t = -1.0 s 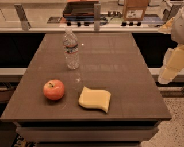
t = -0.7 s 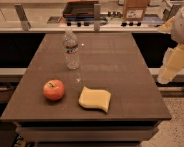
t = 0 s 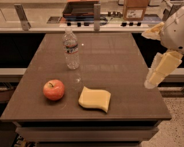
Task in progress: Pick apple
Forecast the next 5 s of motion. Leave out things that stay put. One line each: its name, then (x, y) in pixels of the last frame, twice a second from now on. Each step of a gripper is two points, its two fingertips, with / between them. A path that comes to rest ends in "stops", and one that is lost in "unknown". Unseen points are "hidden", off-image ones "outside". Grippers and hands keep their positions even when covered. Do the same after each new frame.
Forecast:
robot gripper: (148, 87)/(142, 34) (130, 96)/(127, 41) (110, 105)/(113, 47) (94, 111)/(97, 49) (84, 111)/(87, 48) (78, 110)/(82, 49) (70, 109)/(75, 54) (65, 112)/(72, 60) (60, 115)/(69, 65) (55, 115)/(66, 66) (50, 113)/(62, 65)

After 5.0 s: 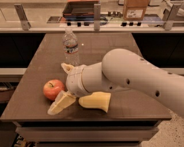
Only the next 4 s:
red apple: (54, 90) (54, 90) (53, 90) (53, 90) (52, 91) (52, 90) (51, 82) (48, 74) (36, 68)
robot gripper: (50, 113)/(62, 65) (49, 110)/(60, 69) (48, 103)/(57, 75) (48, 100)/(54, 78) (47, 102)/(53, 79) (47, 100)/(53, 78) (47, 94)/(52, 70) (44, 86)/(48, 61) (33, 82)/(35, 53)

